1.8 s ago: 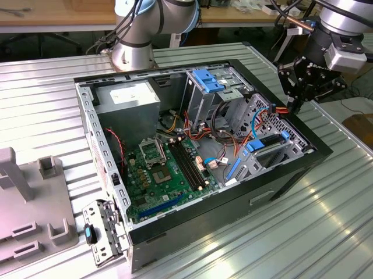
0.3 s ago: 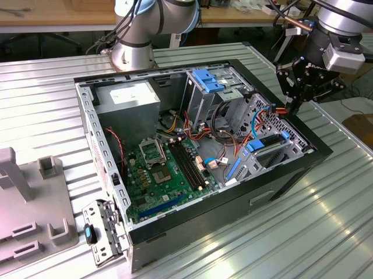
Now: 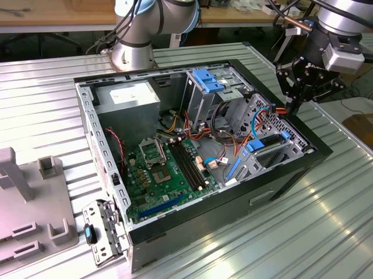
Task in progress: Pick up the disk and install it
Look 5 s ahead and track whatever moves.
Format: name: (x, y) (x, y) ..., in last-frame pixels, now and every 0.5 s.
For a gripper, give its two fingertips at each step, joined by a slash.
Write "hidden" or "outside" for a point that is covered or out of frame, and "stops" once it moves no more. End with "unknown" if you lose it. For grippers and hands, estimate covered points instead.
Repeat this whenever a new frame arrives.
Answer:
red and orange SATA power cable: (268, 117) (268, 117) (268, 118) (268, 118) (266, 119) (264, 120) (262, 122) stops
gripper: (290, 108)/(293, 109) (290, 108)/(293, 109) (290, 109)/(293, 110) (290, 109)/(293, 110) (289, 110)/(292, 111) (286, 111)/(289, 112) (279, 113)/(283, 114) (277, 114)/(280, 115) (276, 115)/(279, 117) (277, 116)/(280, 117) (281, 115)/(283, 116)

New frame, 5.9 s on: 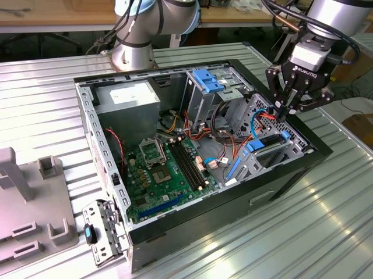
gripper: (281, 115)/(284, 117) (281, 115)/(284, 117) (281, 115)/(283, 117) (280, 116)/(283, 118) (280, 117)/(282, 119) (279, 118)/(281, 119) (278, 118)/(281, 120) (278, 119)/(281, 121) (278, 119)/(281, 121) (279, 119)/(281, 121) (279, 123)/(281, 125)

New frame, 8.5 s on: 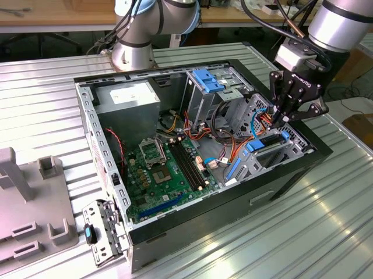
gripper: (277, 121)/(279, 123) (277, 121)/(279, 123) (277, 121)/(279, 123) (278, 124)/(280, 126) (278, 126)/(280, 128) (278, 128)/(280, 130) (278, 129)/(280, 131) stops

